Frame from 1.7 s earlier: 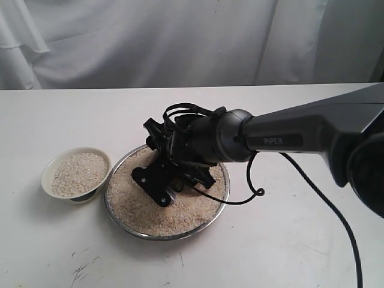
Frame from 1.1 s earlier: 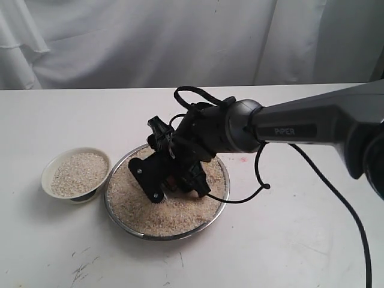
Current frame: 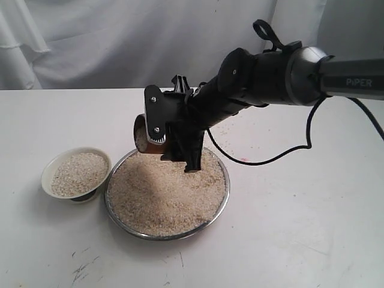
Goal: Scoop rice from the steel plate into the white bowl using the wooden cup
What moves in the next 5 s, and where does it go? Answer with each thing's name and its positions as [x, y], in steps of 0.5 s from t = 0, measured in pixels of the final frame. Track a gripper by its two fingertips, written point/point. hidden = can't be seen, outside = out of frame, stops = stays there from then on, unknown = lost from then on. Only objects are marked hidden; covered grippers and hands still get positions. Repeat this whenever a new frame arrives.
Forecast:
wooden cup: [152, 135] [125, 123] [97, 111] [86, 113] [85, 124] [86, 137] [67, 140] [68, 136] [67, 124] [114, 138] [162, 153]
robot's right gripper: [162, 121]/[158, 85] [157, 120]/[154, 83] [127, 89]/[122, 48] [89, 107]/[74, 67] [93, 103]/[77, 65] [104, 109]/[81, 77] [90, 103]/[58, 76] [87, 94]/[51, 73] [87, 90]/[56, 60] [147, 99]/[128, 61] [199, 134]/[185, 101]

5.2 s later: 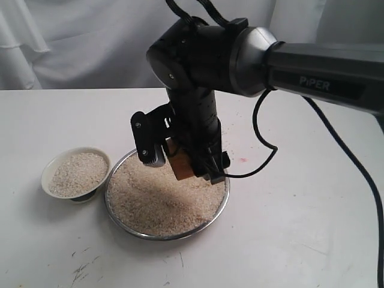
wooden cup: [181, 158] [198, 156] [194, 131] [199, 140] [187, 163] [181, 172] [178, 175] [175, 178] [173, 181] [171, 174] [172, 166]
robot's right gripper: [203, 138]/[191, 104] [228, 141]/[211, 108] [208, 94]/[187, 63] [215, 101]/[194, 71] [210, 108]/[180, 86] [208, 115]/[179, 95] [202, 134]/[176, 111] [190, 148]/[167, 122] [179, 149]/[162, 119] [174, 153]/[167, 120] [174, 155]/[175, 122]

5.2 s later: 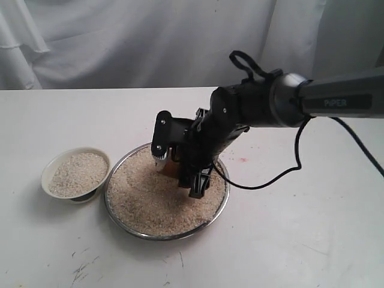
wooden cup: [173, 163] [144, 140] [126, 128] [116, 124] [92, 123] [84, 126] [90, 128] [93, 129] [93, 122] [90, 123] [88, 123]
robot's right gripper: [178, 149]/[181, 116] [155, 132]/[169, 101] [125, 116]/[144, 84] [129, 122]/[145, 89] [88, 106]/[106, 72] [85, 111]/[96, 76] [90, 99]/[92, 61] [97, 106]/[94, 69] [98, 101]/[90, 64] [100, 100]/[87, 64] [101, 100]/[85, 65]

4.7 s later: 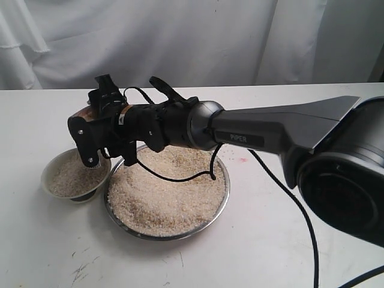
wooden cup: [89, 123] [88, 124] [86, 124] [82, 127] [75, 132] [72, 135] [68, 131] [64, 96] [85, 50] [121, 9] [178, 32]
robot's right gripper: [100, 100]/[87, 64] [102, 99]/[84, 65] [102, 95]/[81, 63] [101, 95]/[75, 65] [94, 98]/[65, 71] [88, 94]/[53, 73] [81, 87]/[43, 72] [73, 77]/[41, 47] [48, 31]/outside [99, 1]/outside [149, 15]/outside

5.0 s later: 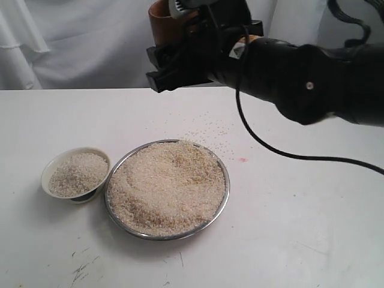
wooden cup: [178, 32] [232, 62] [281, 109] [296, 108] [303, 110] [332, 129] [292, 147] [277, 161] [262, 174] [269, 170] [270, 170]
robot's right gripper: [149, 15]/outside [196, 53]/[241, 29] [239, 91]/[284, 71] [263, 83]/[309, 67] [260, 92]/[305, 74] [287, 110]/[332, 94] [255, 132]/[285, 110] [235, 157]/[257, 136] [230, 160]/[252, 139] [235, 152]/[259, 138] [236, 147]/[261, 133]

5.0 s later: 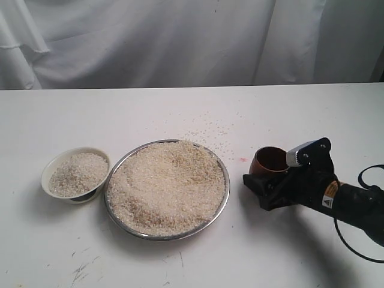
robot's right gripper: [236, 147]/[261, 133] [238, 107]/[265, 94] [296, 24]/[313, 21] outside outside outside outside outside outside outside outside

